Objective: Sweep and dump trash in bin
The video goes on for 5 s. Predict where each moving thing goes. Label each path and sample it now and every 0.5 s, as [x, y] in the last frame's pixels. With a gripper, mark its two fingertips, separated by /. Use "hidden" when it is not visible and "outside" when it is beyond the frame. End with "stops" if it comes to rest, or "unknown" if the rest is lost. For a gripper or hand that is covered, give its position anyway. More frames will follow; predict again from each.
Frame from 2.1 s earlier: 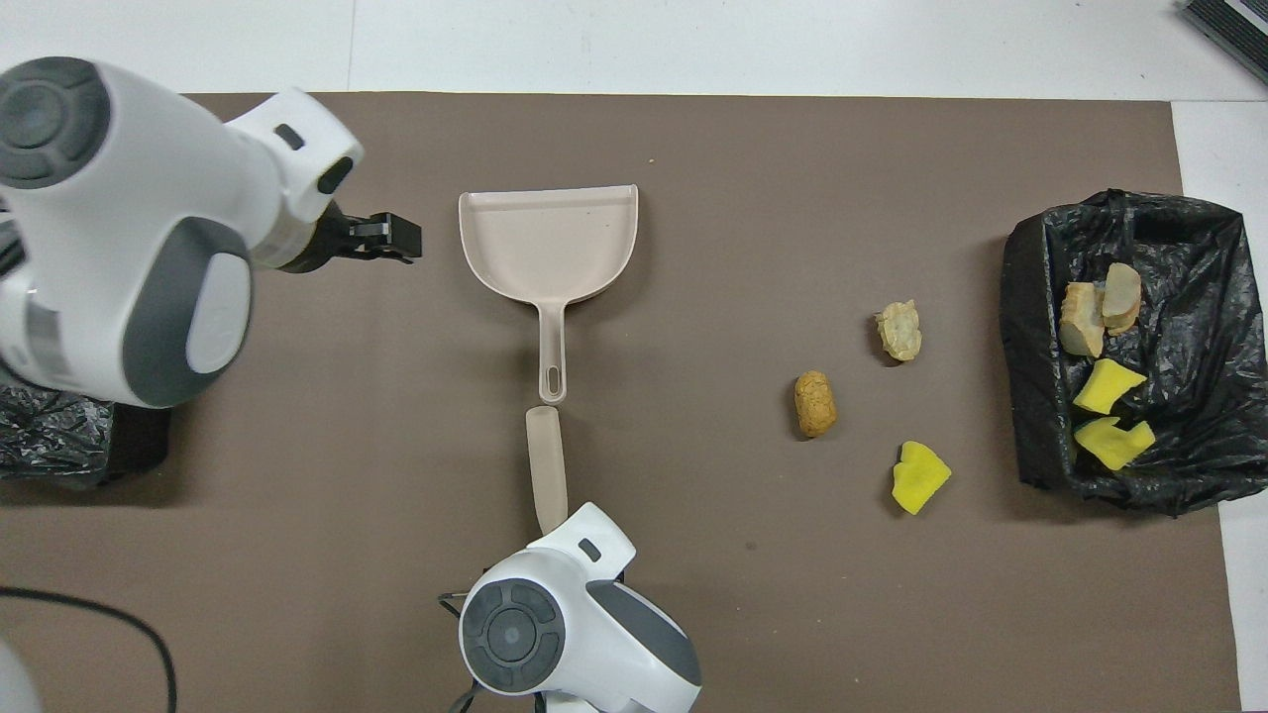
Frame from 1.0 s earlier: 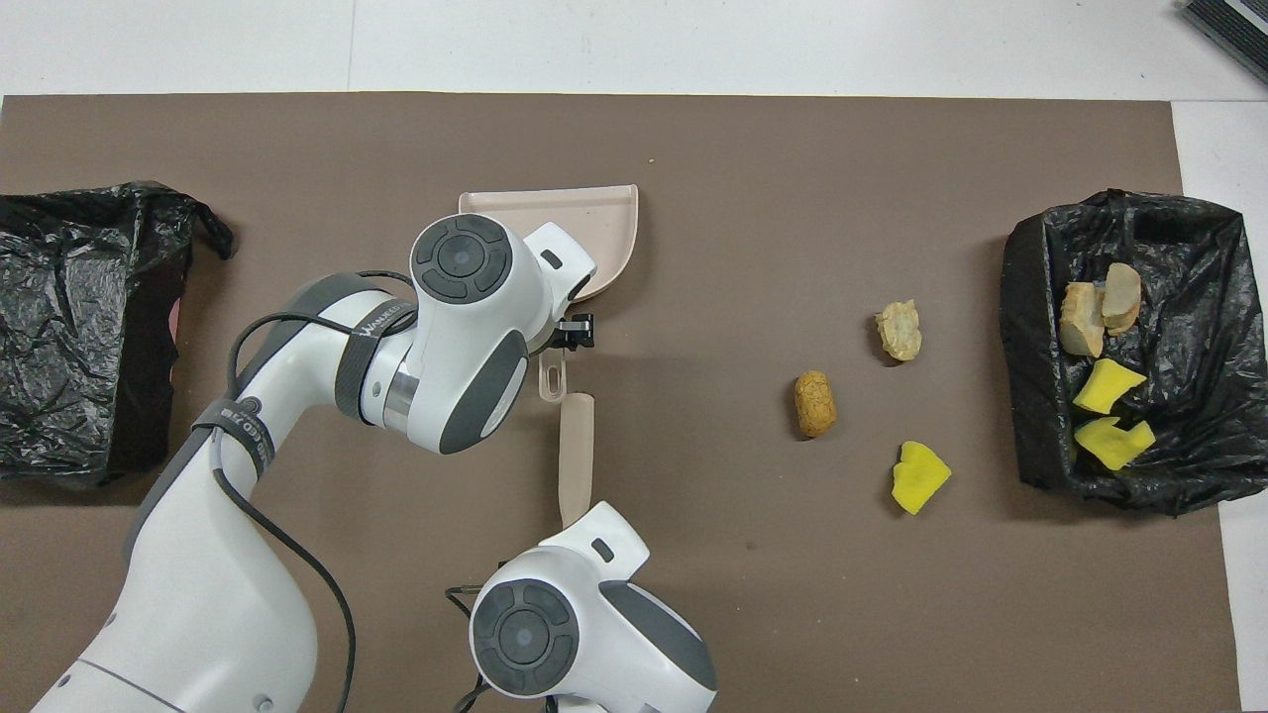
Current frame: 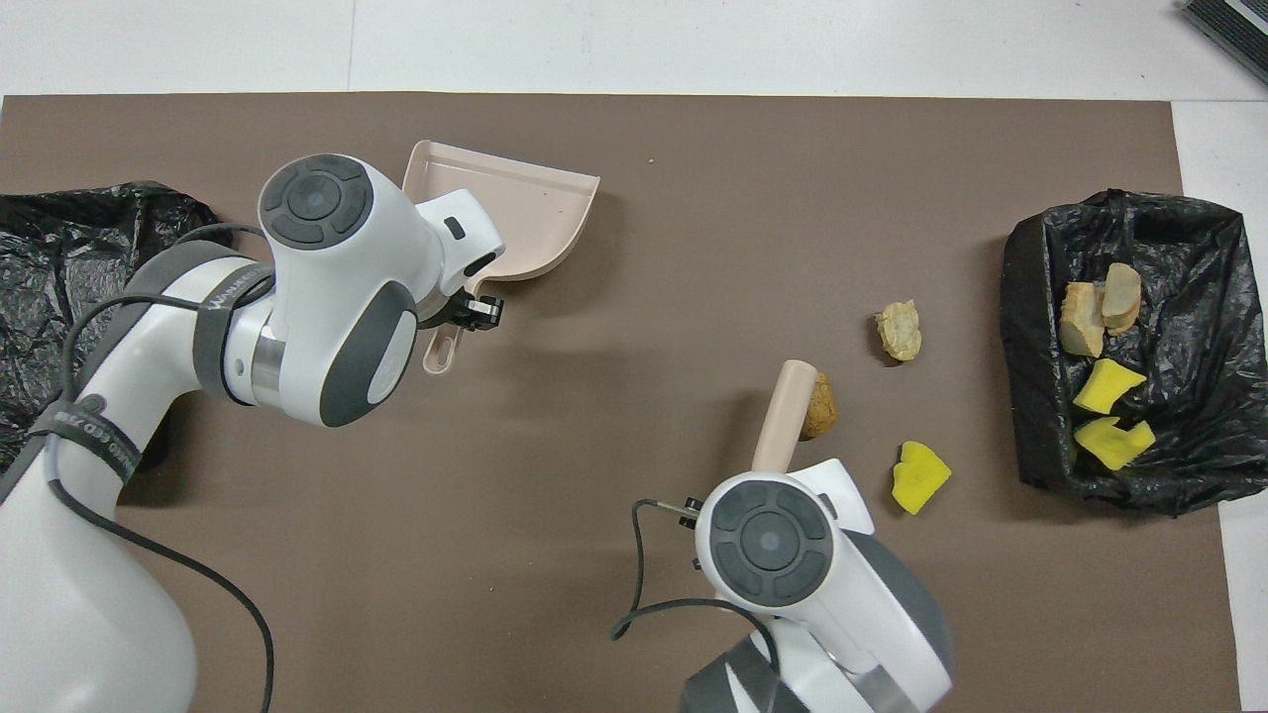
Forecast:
beige dustpan: [489, 230] [476, 257] [500, 322] [552, 376] [547, 392] stops
beige hand brush: [771, 469] [911, 521] [954, 573] [930, 556] [877, 490] [793, 418] [762, 385] [840, 315] [957, 323] [943, 357] [841, 380]
yellow sponge piece: [919, 477] [919, 477] [919, 477] [913, 468] [871, 417] [779, 349] [753, 339] [771, 333] [771, 333] [771, 333] [746, 334]
brown nugget: [814, 404] [814, 404] [814, 404] [814, 404] [806, 403] [759, 393] stops
pale bread piece: [900, 331] [900, 331] [900, 331] [900, 331] [900, 331] [900, 331] [900, 331] hidden [900, 331] [905, 333] [803, 352]
left gripper: [472, 313]/[452, 305] [406, 334]/[392, 318] [402, 376]/[394, 356] [449, 412]/[443, 392] [443, 422]/[440, 402] stops
right gripper: [741, 527]/[763, 535] [875, 565]/[895, 575] [919, 616]/[938, 626] [897, 603]/[917, 613] [846, 534]/[865, 544] [761, 466]/[781, 474] [735, 439]/[755, 446] [826, 377]/[847, 379] [955, 384]/[976, 381] [941, 413]/[963, 410] [842, 437]/[864, 432]

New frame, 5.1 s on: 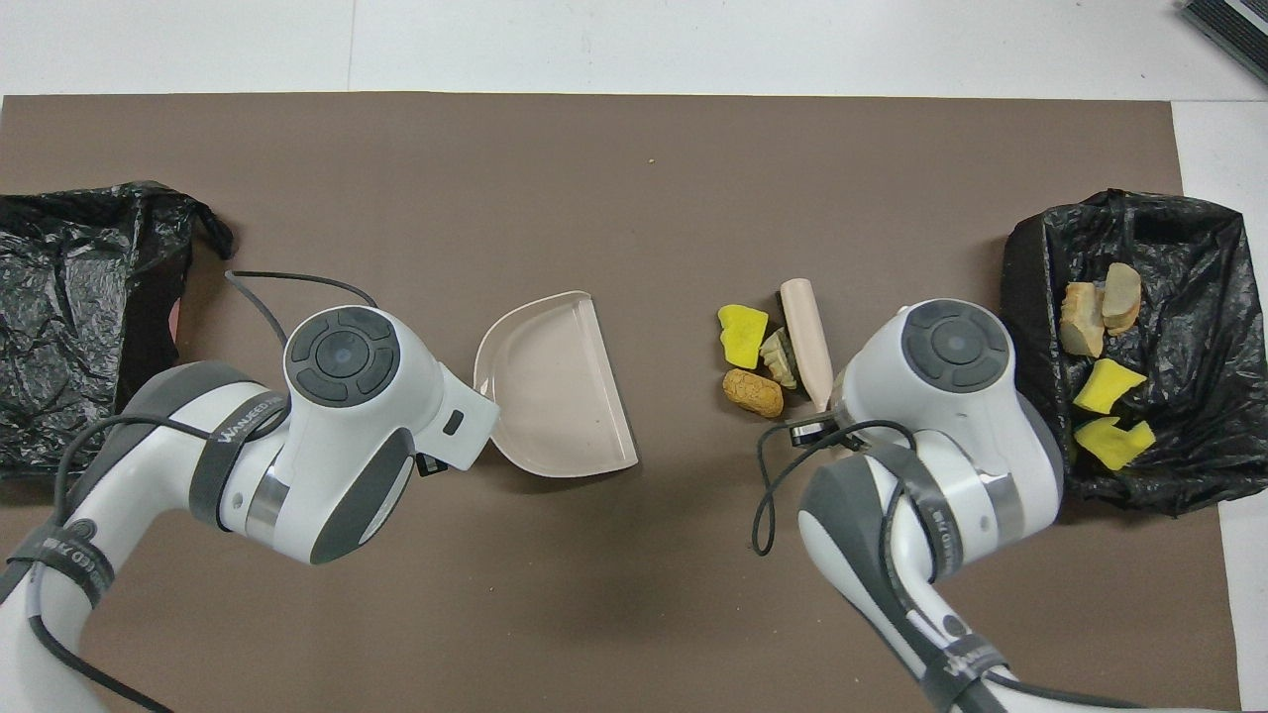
beige dustpan: [539, 390] [541, 392] [539, 392] [540, 397] [541, 398] [540, 399] [522, 384] [497, 360] [418, 306] [290, 250] [134, 238]
beige hand brush: [818, 384] [674, 411] [623, 449] [705, 452] [747, 472] [698, 472] [642, 474] [595, 480] [582, 540] [592, 591] [595, 602]
yellow sponge piece: [741, 335] [597, 350] [529, 375] [525, 379] [525, 380] [525, 382] [505, 368] [475, 347] [391, 303] [261, 254] [97, 248]
brown nugget: [751, 392] hidden hidden [699, 434] [699, 434] [662, 430] [609, 412] [555, 390] [478, 321] [358, 246] [195, 220]
pale bread piece: [781, 356] [644, 387] [555, 431] [543, 438] [541, 440] [540, 441] [525, 425] [504, 402] [438, 346] [325, 285] [165, 267]
left gripper: [438, 424]/[434, 404] [440, 426]/[436, 406] [438, 426]/[434, 406] [438, 429]/[434, 409] [438, 430]/[434, 410] [438, 431]/[434, 411] [426, 429]/[419, 410] [408, 425]/[397, 407] [344, 399]/[329, 384] [233, 359]/[215, 350] outside
right gripper: [820, 442]/[842, 436] [680, 472]/[702, 466] [629, 518]/[651, 512] [692, 513]/[714, 515] [730, 530]/[751, 534] [680, 531]/[702, 534] [625, 538]/[647, 539] [581, 551]/[603, 552] [569, 610]/[591, 610] [581, 655]/[603, 655] [585, 663]/[607, 663]

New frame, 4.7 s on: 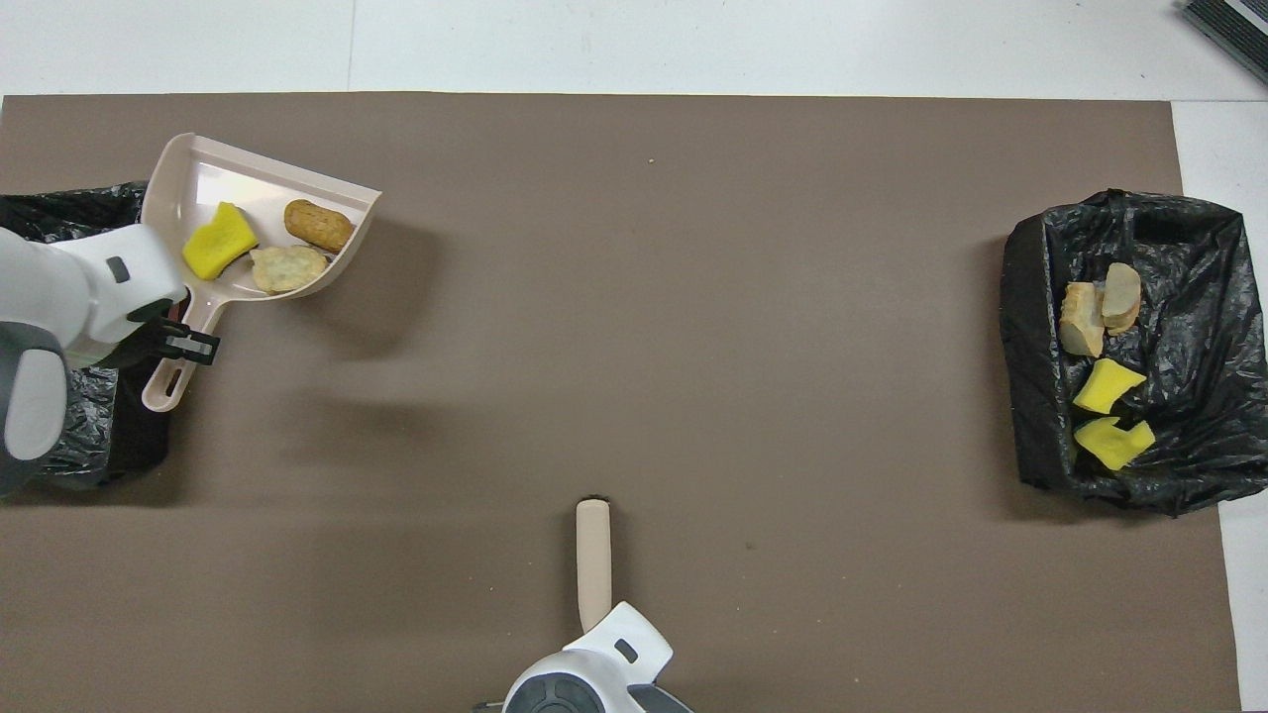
beige dustpan: [248, 234] [85, 240] [15, 290] [5, 350] [8, 382] hidden hidden [28, 213] [95, 205] [211, 194] [422, 229]
yellow sponge piece: [218, 240] [45, 251] hidden hidden hidden [2, 345] [1, 356] [0, 366] stops
brown nugget: [317, 224] [142, 219] [37, 281] [10, 342] [79, 305] [93, 280] hidden hidden [93, 279] stops
pale bread piece: [287, 267] [113, 267] [17, 325] hidden [44, 370] [61, 335] stops
left gripper: [196, 347]/[176, 339] outside outside outside outside outside outside outside outside [155, 269]/[141, 254] [376, 311]/[358, 300]
right gripper: [586, 665]/[608, 665] [585, 662]/[607, 662] [577, 650]/[616, 650] [627, 517]/[663, 527] [765, 343]/[771, 369] [942, 265]/[942, 295] [965, 267]/[965, 298] [987, 271]/[987, 303] [1019, 268]/[1019, 299] [1042, 266]/[1042, 299] [1063, 263]/[1063, 298]

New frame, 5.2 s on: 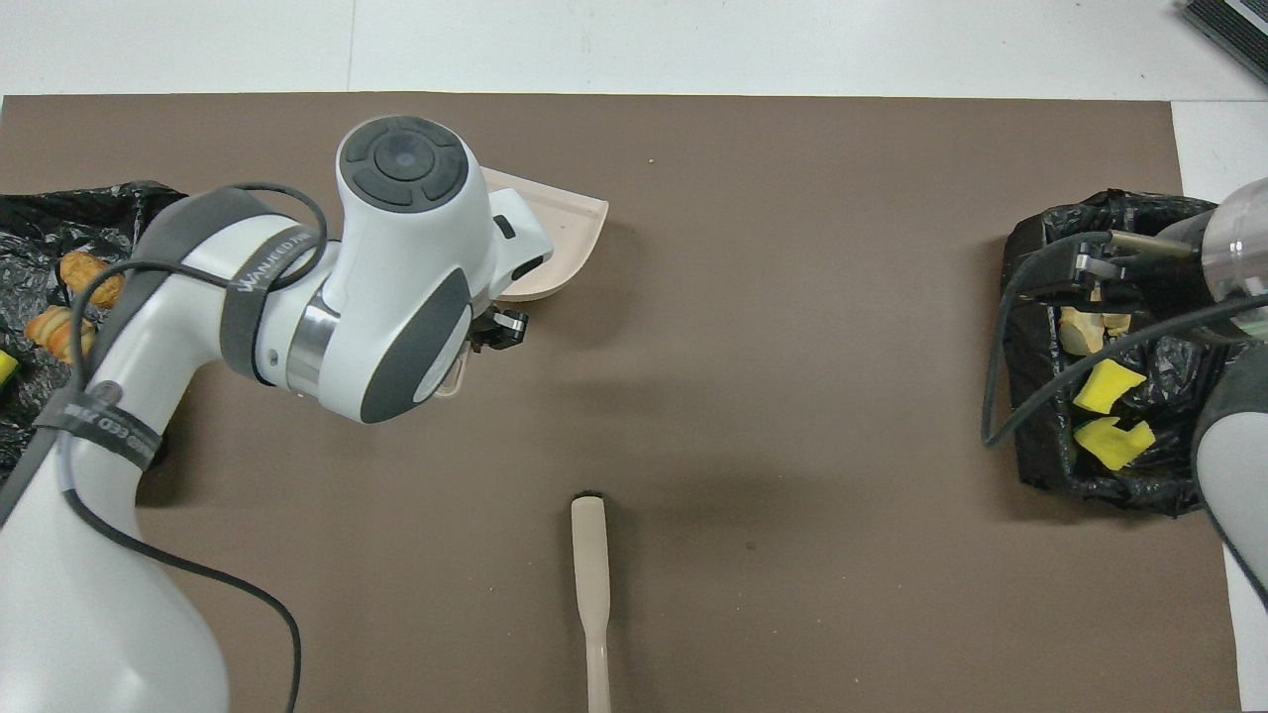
beige dustpan: [505, 248] [559, 267] [594, 317] [586, 325] stops
left gripper: [481, 331]/[462, 323] [552, 352]/[531, 346] [596, 401]/[574, 399] [589, 410]/[566, 408] [601, 403]/[554, 403] [499, 325]/[482, 342] [380, 284]/[381, 315] [252, 295]/[252, 328] [145, 295]/[145, 328] [73, 295]/[72, 327] [79, 317]/[75, 350]
right gripper: [1070, 261]/[1070, 297] [1095, 258]/[1095, 293] stops

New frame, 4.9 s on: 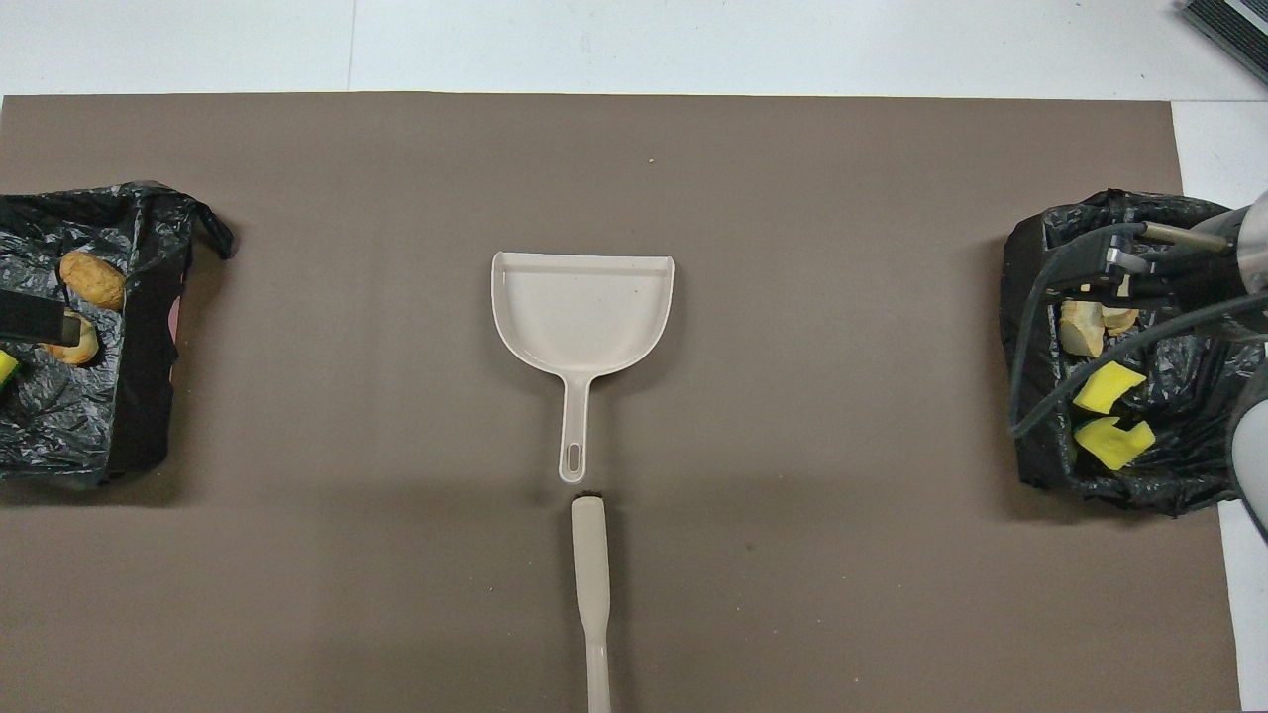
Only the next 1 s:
left gripper: [79, 313]/[75, 347] [79, 347]/[75, 379] [81, 349]/[77, 380]

